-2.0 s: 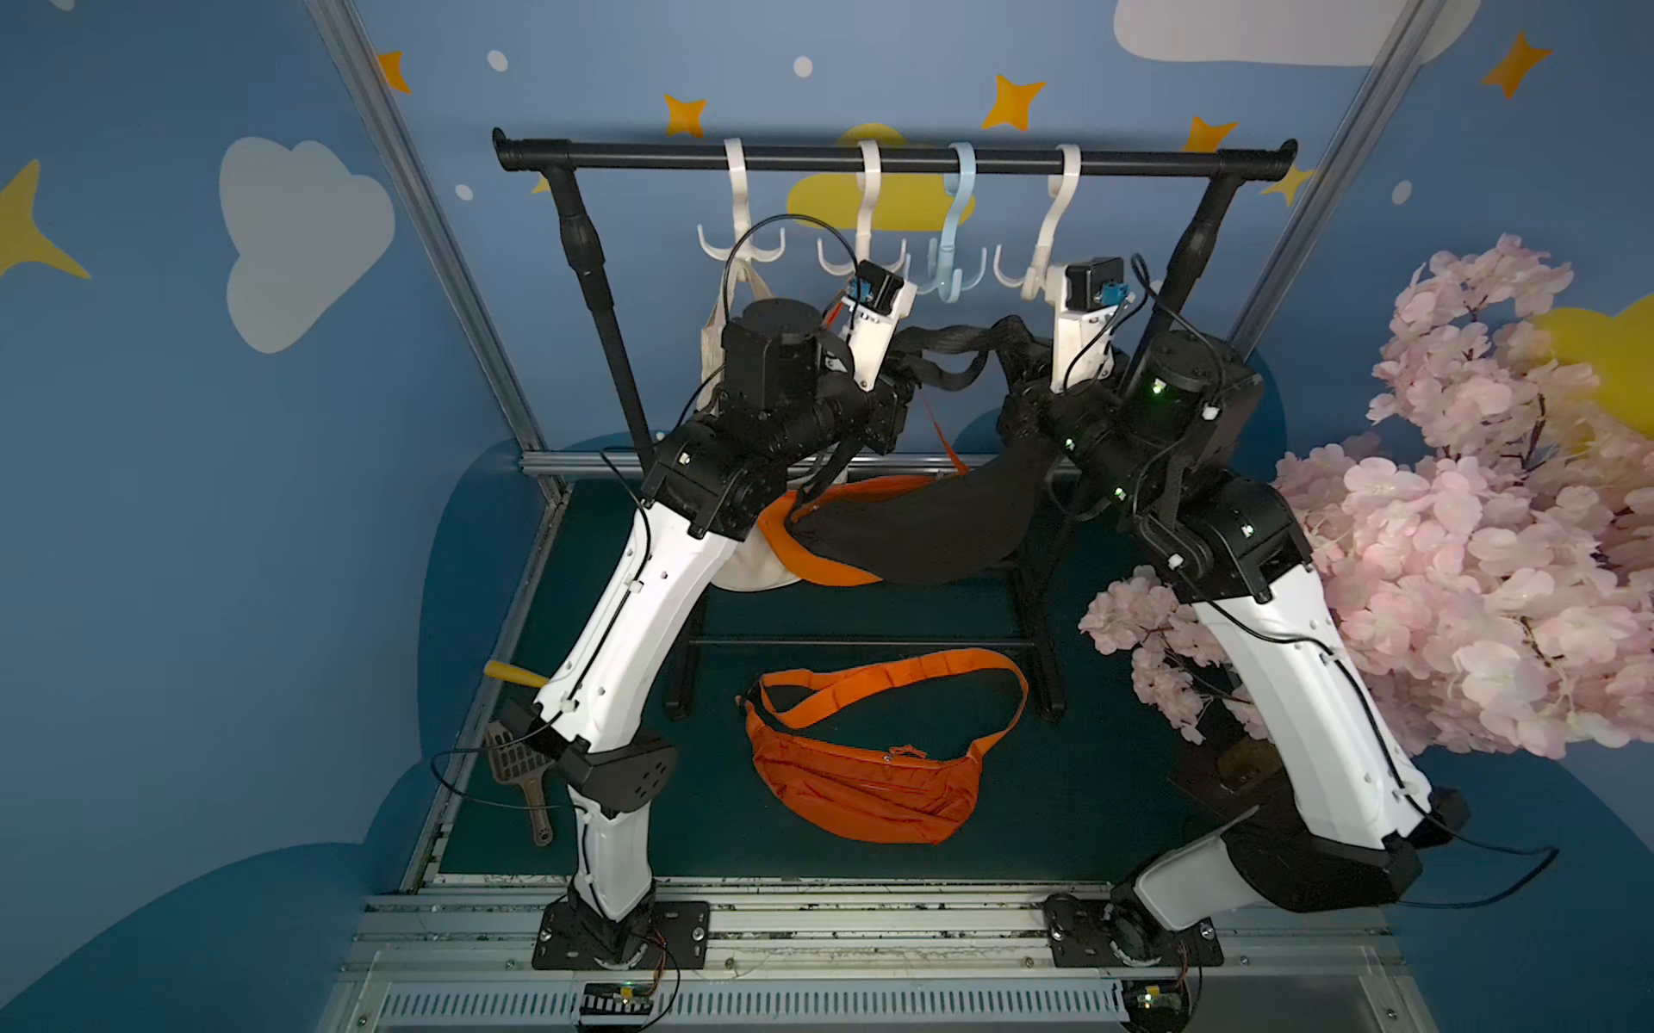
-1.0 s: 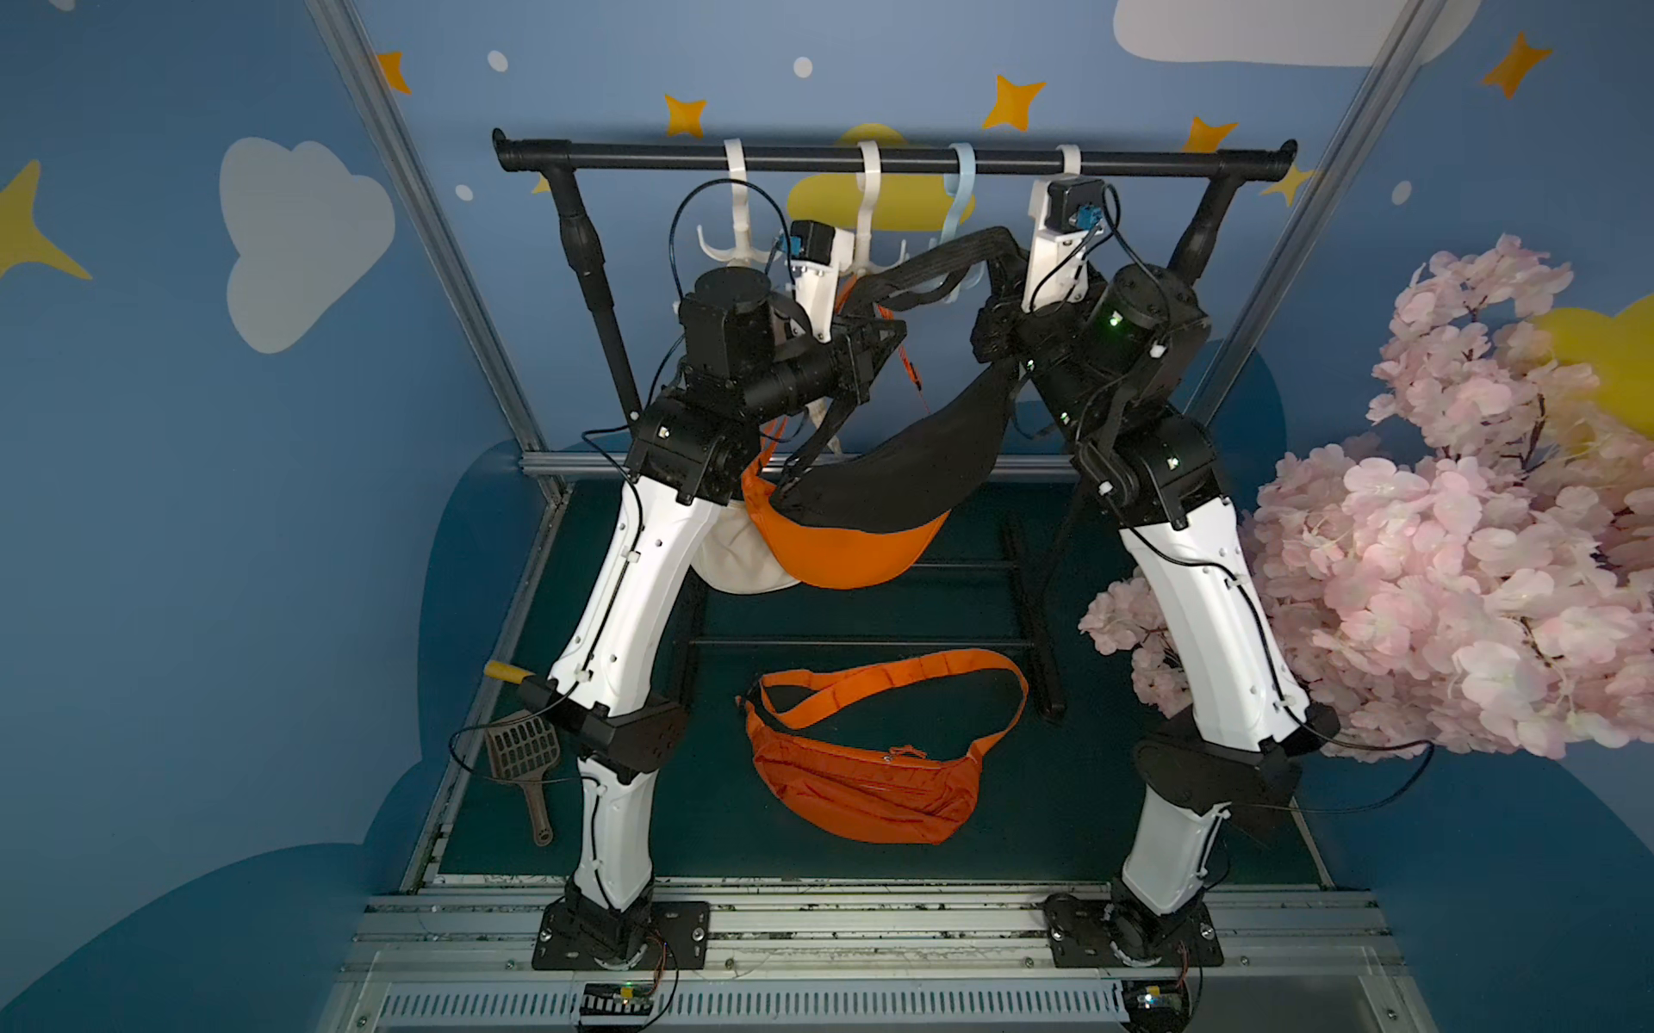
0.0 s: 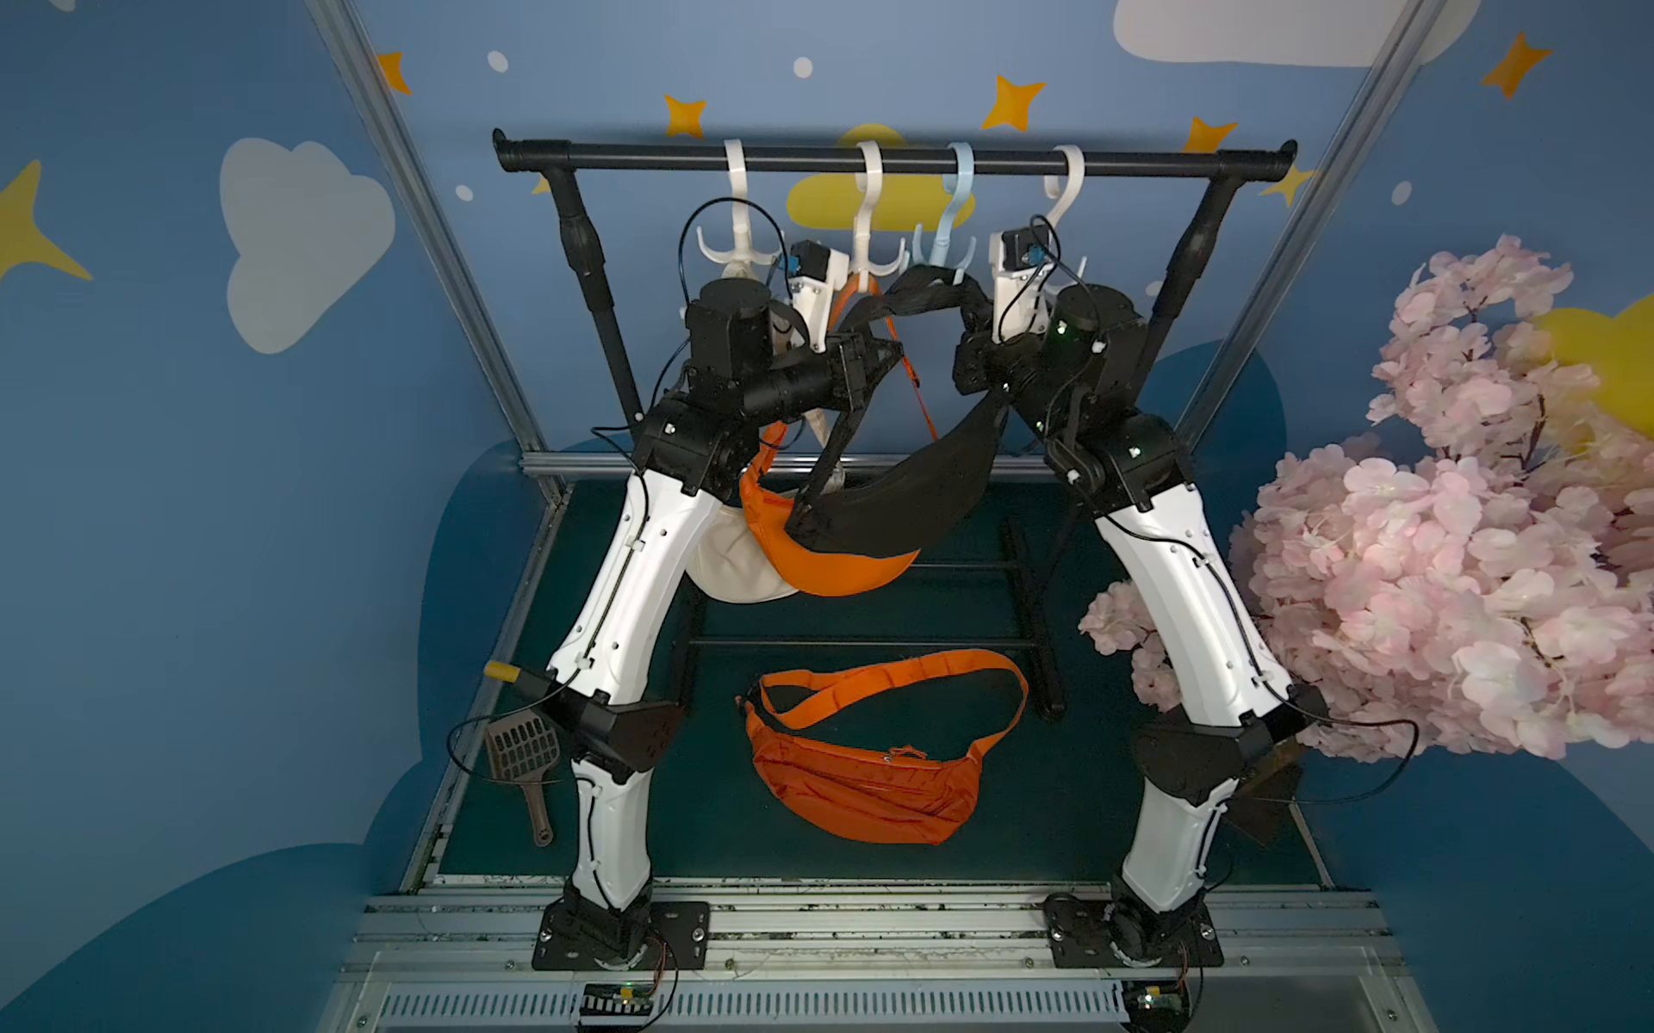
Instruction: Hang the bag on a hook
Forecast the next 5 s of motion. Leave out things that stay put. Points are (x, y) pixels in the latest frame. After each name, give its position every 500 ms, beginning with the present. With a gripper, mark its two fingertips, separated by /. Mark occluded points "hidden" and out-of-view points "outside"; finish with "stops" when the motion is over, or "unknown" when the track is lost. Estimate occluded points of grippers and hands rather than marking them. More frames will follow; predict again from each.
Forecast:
left gripper: (902, 346)/(892, 362) (902, 344)/(892, 359) (904, 333)/(894, 349) (902, 322)/(892, 338) (904, 316)/(894, 332) (907, 311)/(896, 326) (900, 308)/(889, 324) (894, 325)/(884, 341) (892, 346)/(881, 362) (889, 294)/(879, 310) (925, 333)/(915, 349)
right gripper: (959, 362)/(967, 372) (959, 366)/(967, 376) (977, 348)/(985, 358) (974, 335)/(982, 346) (964, 329)/(971, 339) (966, 320)/(973, 330) (956, 322)/(964, 332) (941, 338)/(948, 349) (941, 351)/(948, 362) stops

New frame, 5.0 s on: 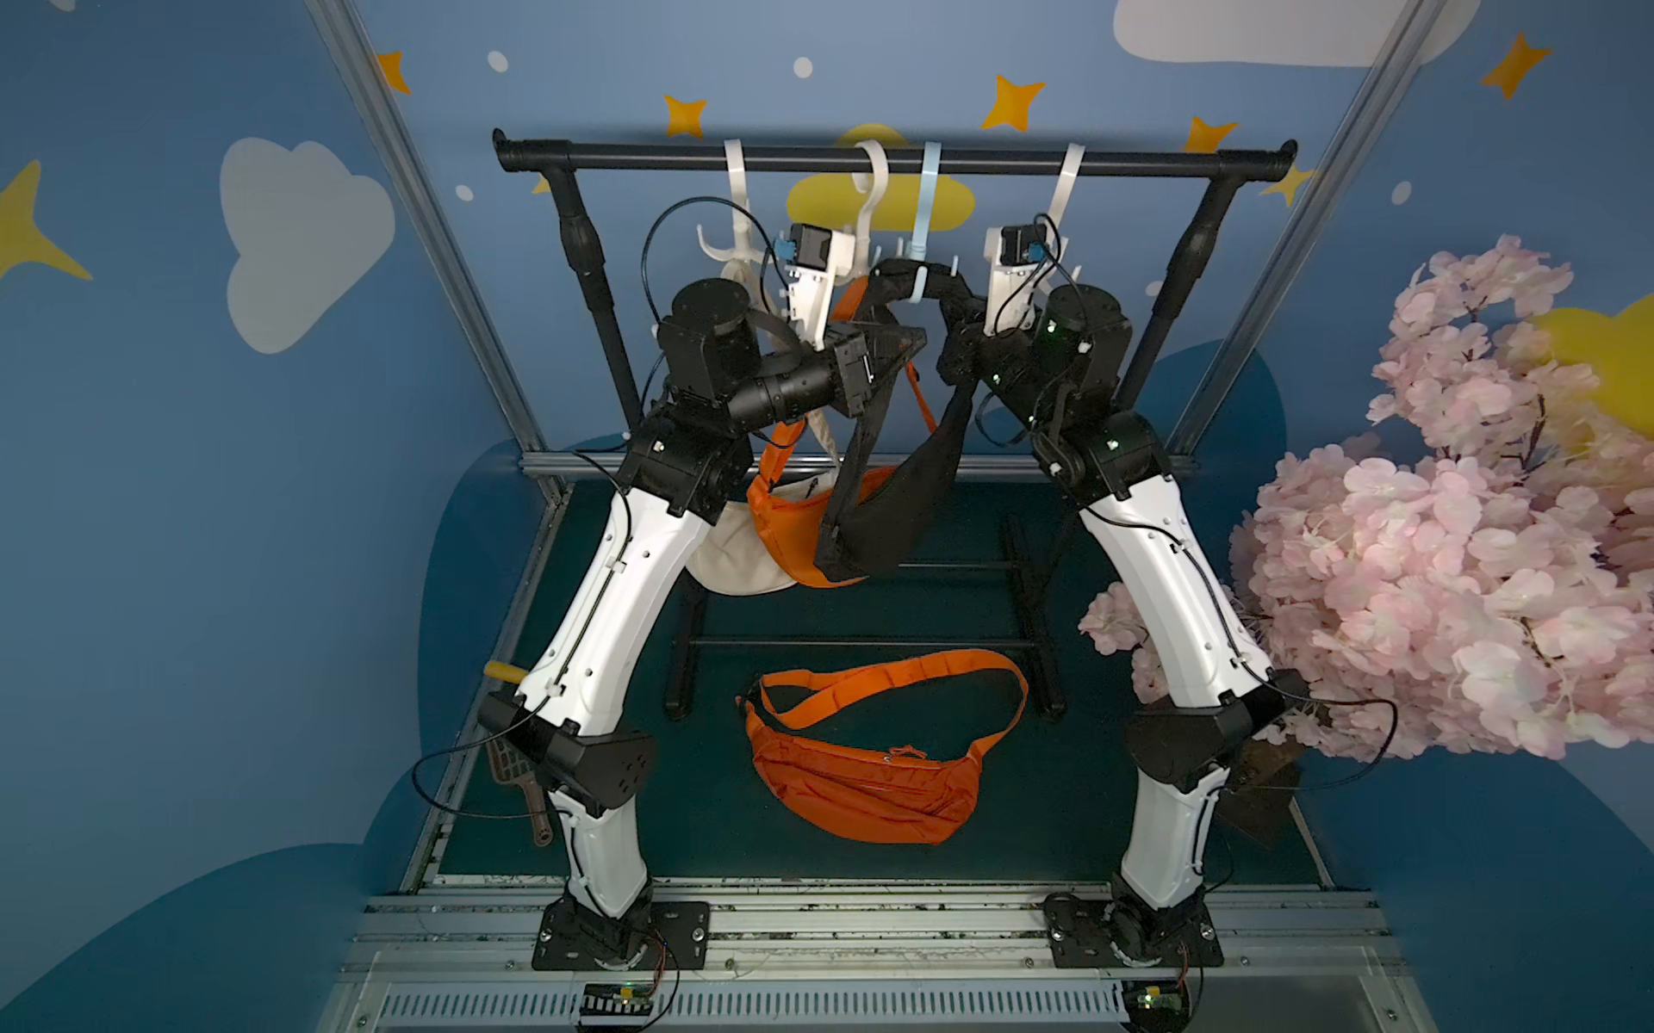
black sling bag: (894, 473) (904, 473) (898, 473) (909, 476) (912, 470) (917, 470) (917, 475) (925, 460) (884, 473) (875, 462) (876, 451)
left gripper: (925, 333)/(915, 349) (920, 378)/(910, 393) (925, 359)/(914, 374) (948, 357)/(937, 372) (959, 351)/(948, 367) (973, 344)/(963, 360) (990, 359)/(979, 374) (946, 421)/(936, 436) (884, 346)/(873, 364) (886, 299)/(876, 317) (888, 281)/(878, 299)

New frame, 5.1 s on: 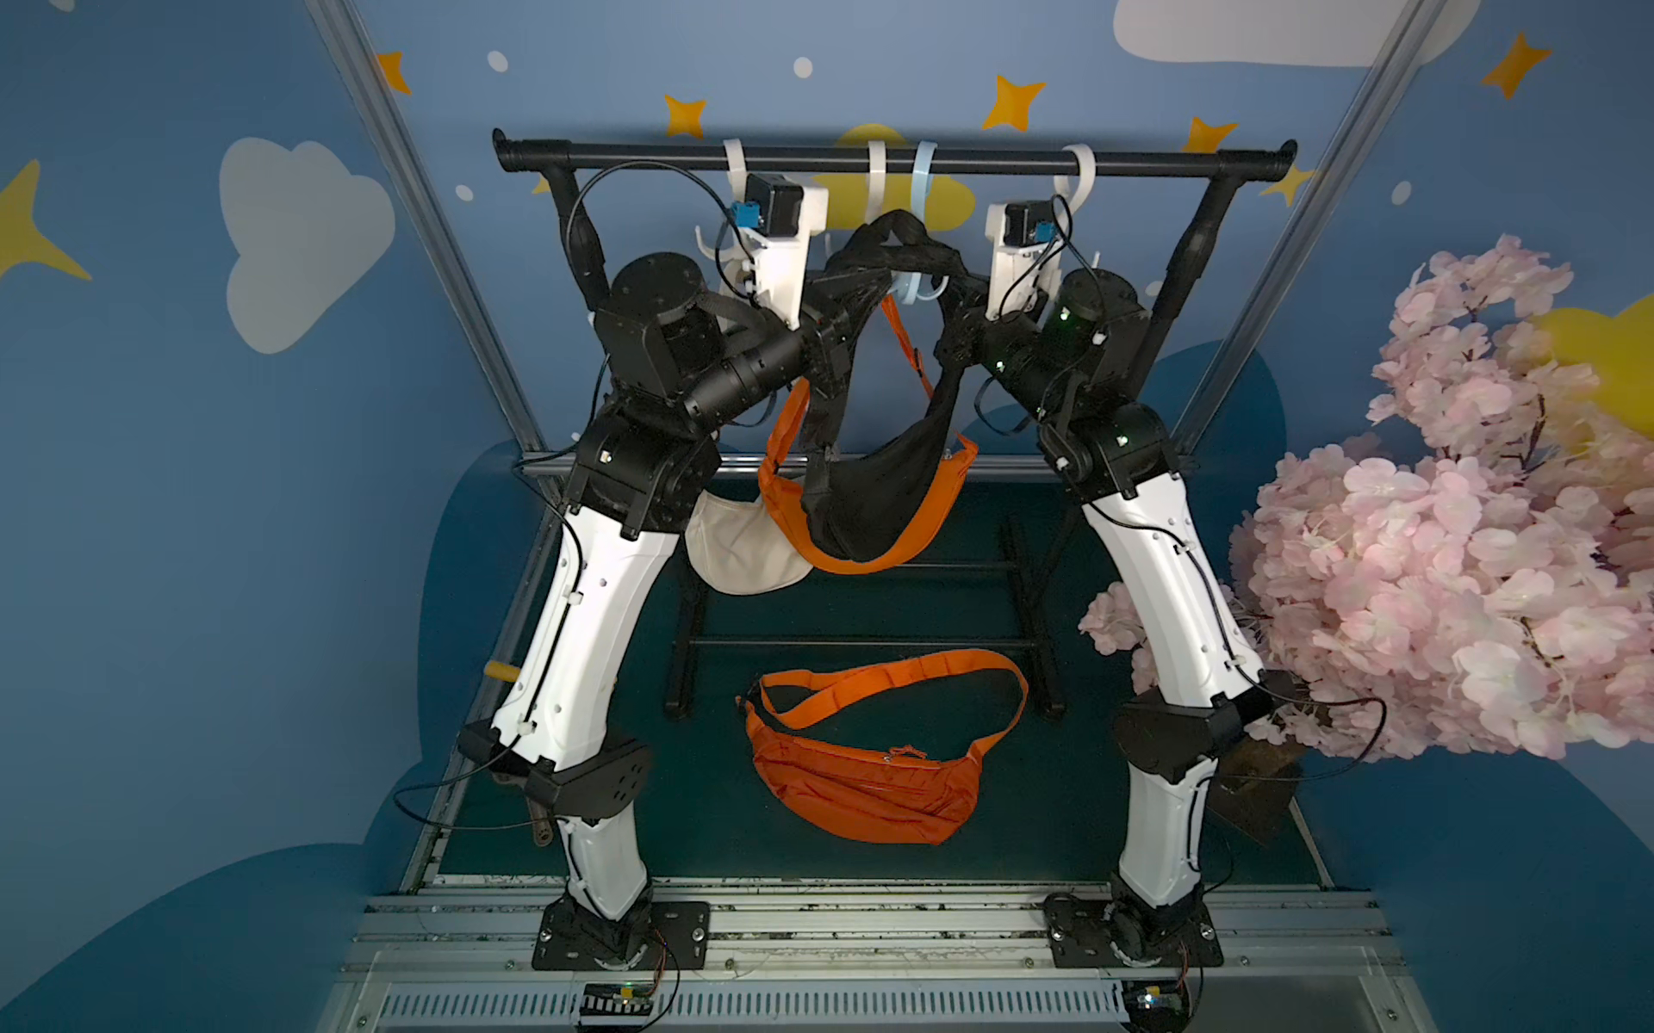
black sling bag: (876, 449) (898, 450) (905, 465) (898, 476) (894, 485) stops
left gripper: (889, 279)/(879, 297) (928, 330)/(917, 345) (928, 364)/(917, 380) (905, 395)/(896, 410) (892, 421)/(885, 438) (894, 440)/(888, 463) (863, 463)/(887, 488) (800, 511)/(851, 543) (726, 553)/(793, 594) (703, 566)/(773, 599) (695, 573)/(770, 602)
right gripper: (938, 338)/(946, 349) (932, 350)/(940, 361) (928, 359)/(936, 369) (929, 373)/(937, 384) (931, 388)/(939, 402) (933, 403)/(940, 424) (937, 496)/(953, 526) (915, 647)/(938, 684) (884, 679)/(910, 715) (868, 677)/(892, 710) (884, 684)/(894, 695)

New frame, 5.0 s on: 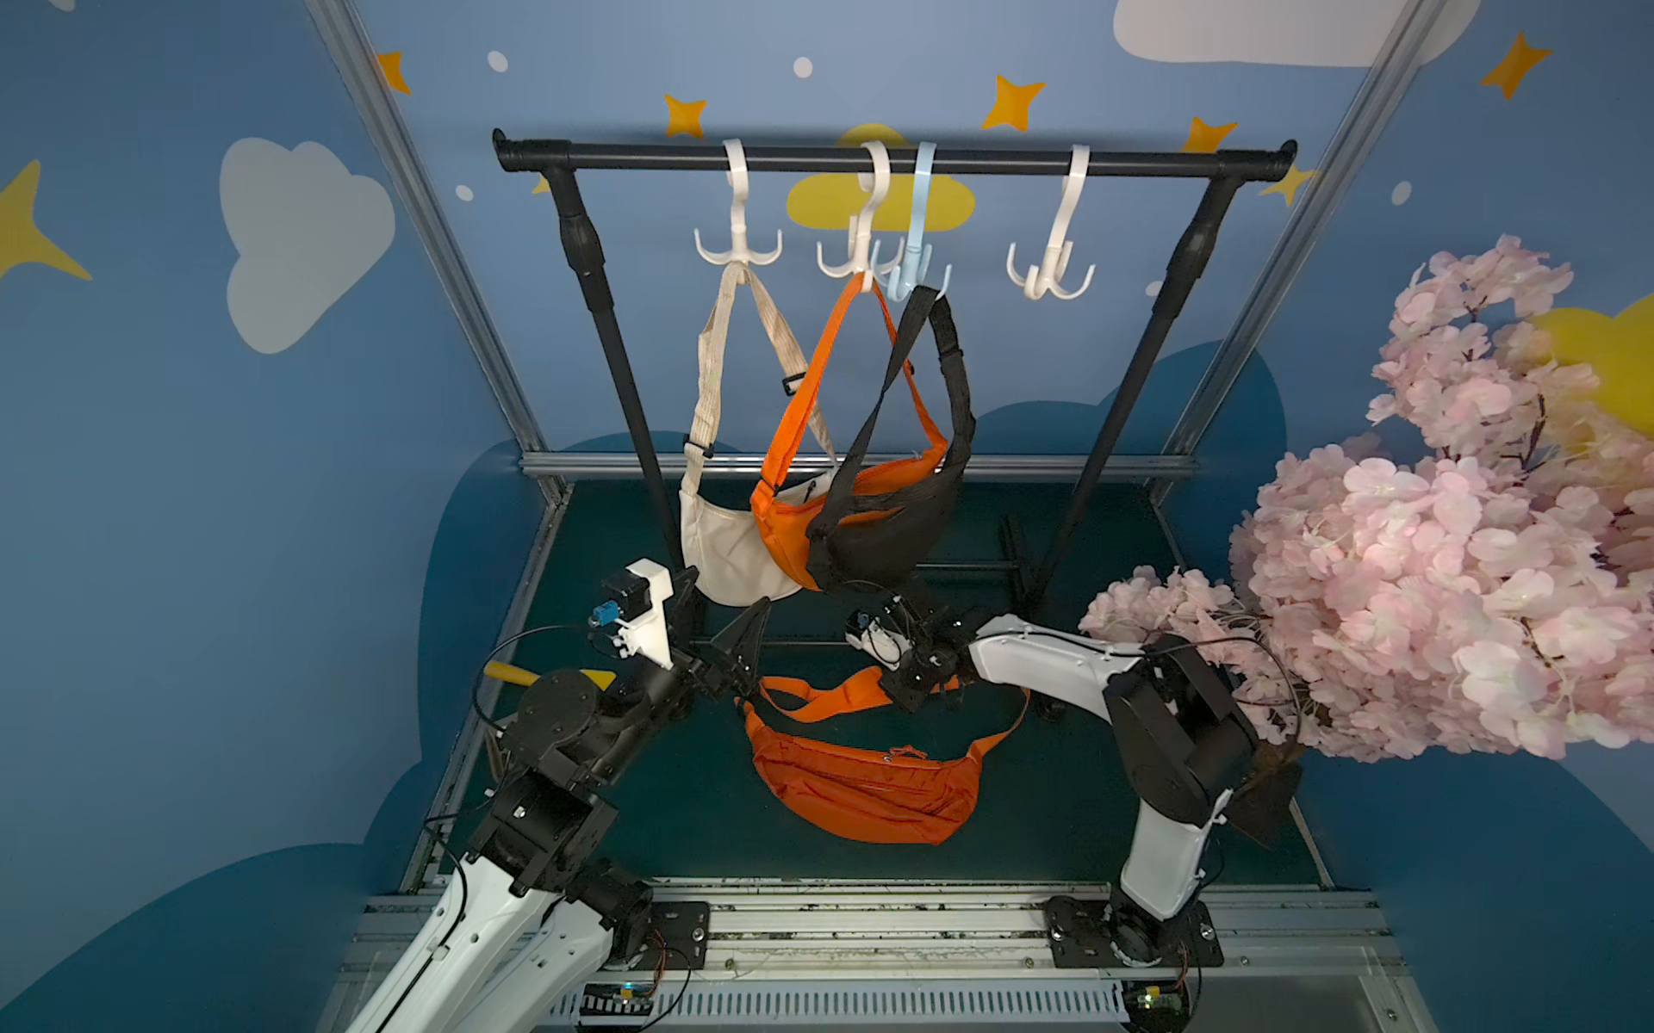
dark orange sling bag: (873, 764) (873, 754) (875, 753) (876, 752) (873, 749) (863, 747) (865, 715) (909, 600) (978, 546) (1034, 460) (1041, 419)
left gripper: (695, 573)/(770, 602) (796, 653)/(786, 695) (826, 642)/(813, 677) (856, 631)/(841, 660) (834, 625)/(829, 640) (825, 623)/(820, 638) (825, 605)/(820, 621) (868, 536)/(863, 554) (961, 435)/(957, 450) (1023, 362)/(1013, 377) (989, 341)/(981, 357)
right gripper: (884, 684)/(894, 695) (889, 625)/(899, 635) (870, 619)/(881, 630) (852, 612)/(862, 625) (892, 671)/(915, 698) (922, 712)/(941, 737) (935, 685)/(945, 696) (1007, 580)/(1015, 590) (1072, 453)/(1079, 463) (1145, 367)/(1153, 377) (1147, 321)/(1155, 331)

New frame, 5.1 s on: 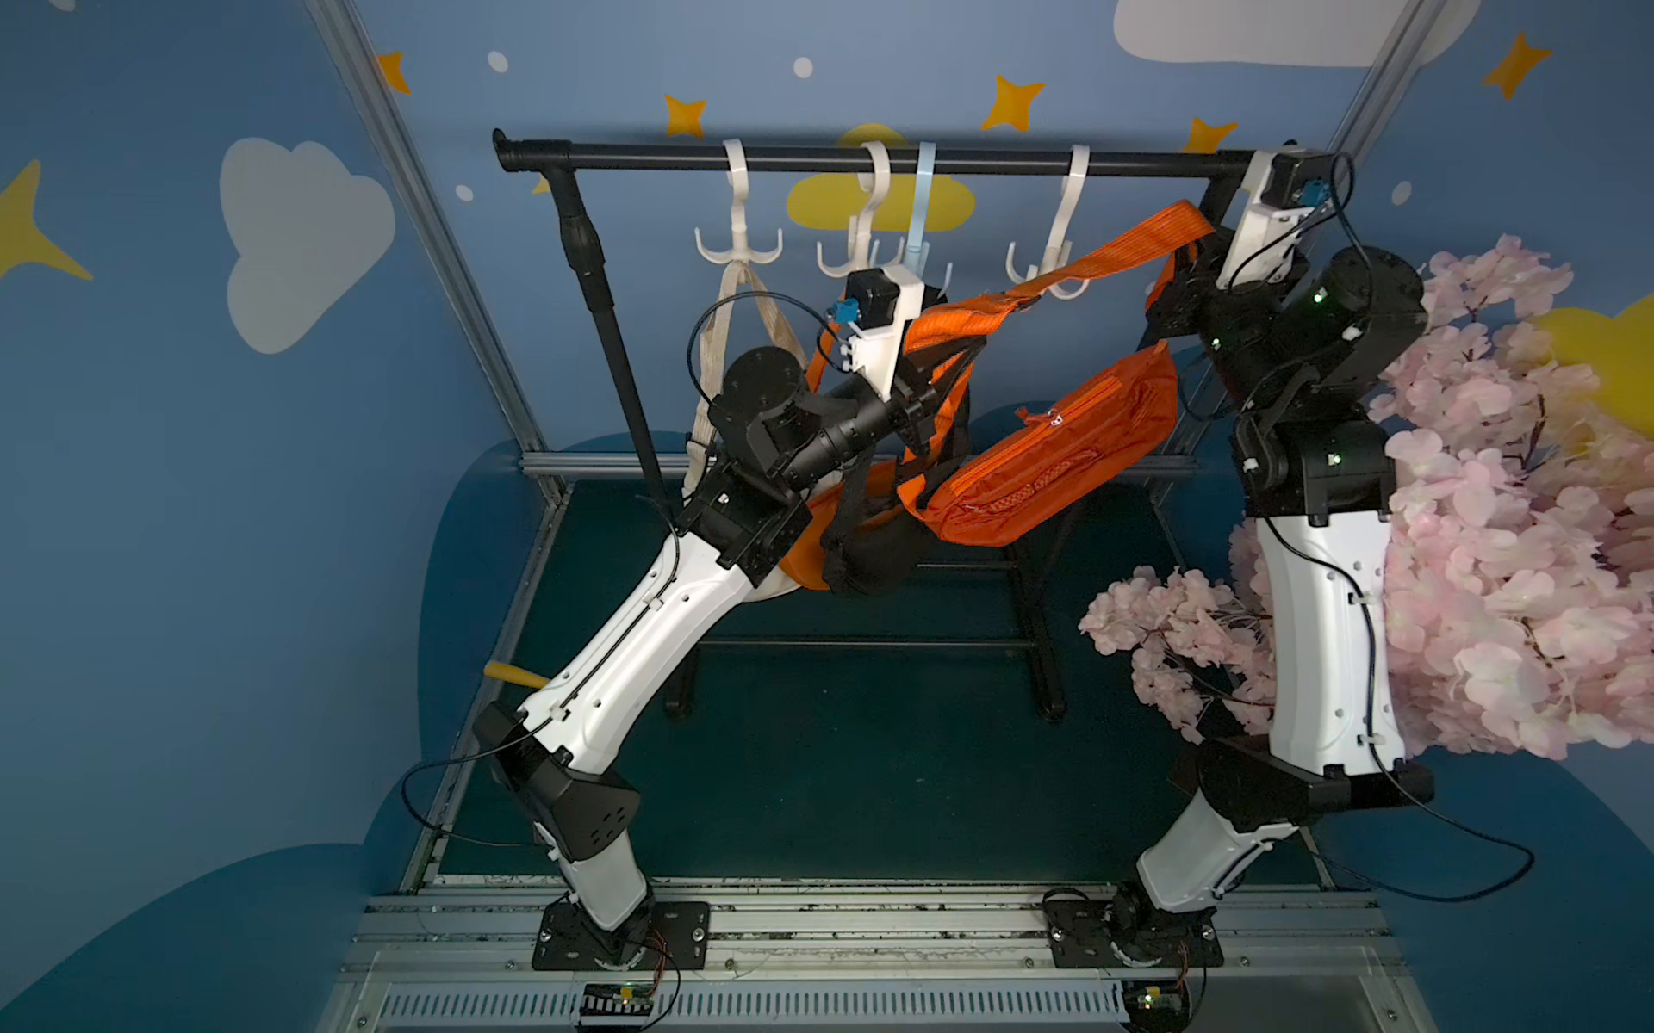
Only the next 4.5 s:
dark orange sling bag: (1042, 413) (1027, 429) (1006, 444) (988, 455) stops
left gripper: (985, 338)/(977, 354) (981, 308)/(973, 324) (979, 336)/(972, 351) (980, 379)/(973, 394) (986, 423)/(979, 439) (934, 494)/(936, 509) (788, 584)/(804, 596) (689, 644)/(715, 653) stops
right gripper: (1147, 315)/(1155, 325) (1110, 312)/(1118, 323) (1076, 307)/(1080, 342) (1044, 306)/(1049, 366) (1027, 330)/(1043, 392) (1021, 406)/(1040, 455) (1013, 548)/(1036, 574) (1011, 644)/(1037, 653) (1020, 647)/(1047, 652) (1029, 649)/(1057, 651)

